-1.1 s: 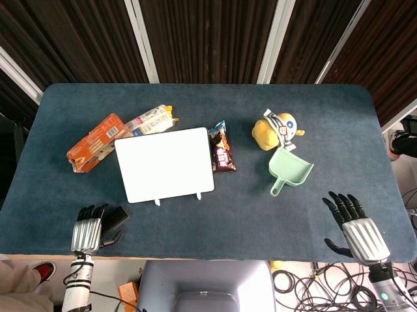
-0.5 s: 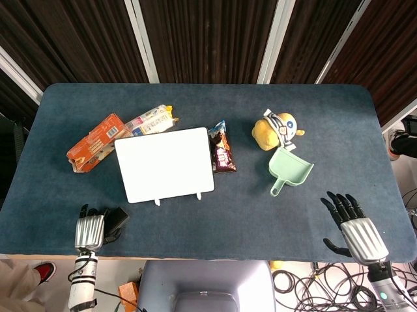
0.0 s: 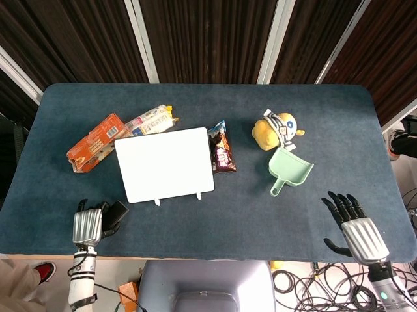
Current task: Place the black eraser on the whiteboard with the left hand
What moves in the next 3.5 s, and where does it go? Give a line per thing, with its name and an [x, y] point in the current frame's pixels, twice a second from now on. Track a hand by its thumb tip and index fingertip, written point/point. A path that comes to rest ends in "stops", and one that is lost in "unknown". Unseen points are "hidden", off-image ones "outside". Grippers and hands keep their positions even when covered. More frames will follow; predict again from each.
black eraser: [113, 216] [128, 185] [142, 168] [148, 166] [150, 167] [152, 170] stops
left robot hand: [119, 224]/[106, 203] [135, 191]/[122, 173] [150, 174]/[137, 156] [154, 171]/[143, 153] [159, 172]/[147, 152] [165, 174]/[151, 149] [150, 183]/[135, 148] [97, 210]/[85, 169]
right robot hand: [324, 239]/[322, 198] [326, 238]/[324, 197] [326, 237]/[325, 196] [327, 237]/[326, 196] [328, 237]/[327, 196] stops

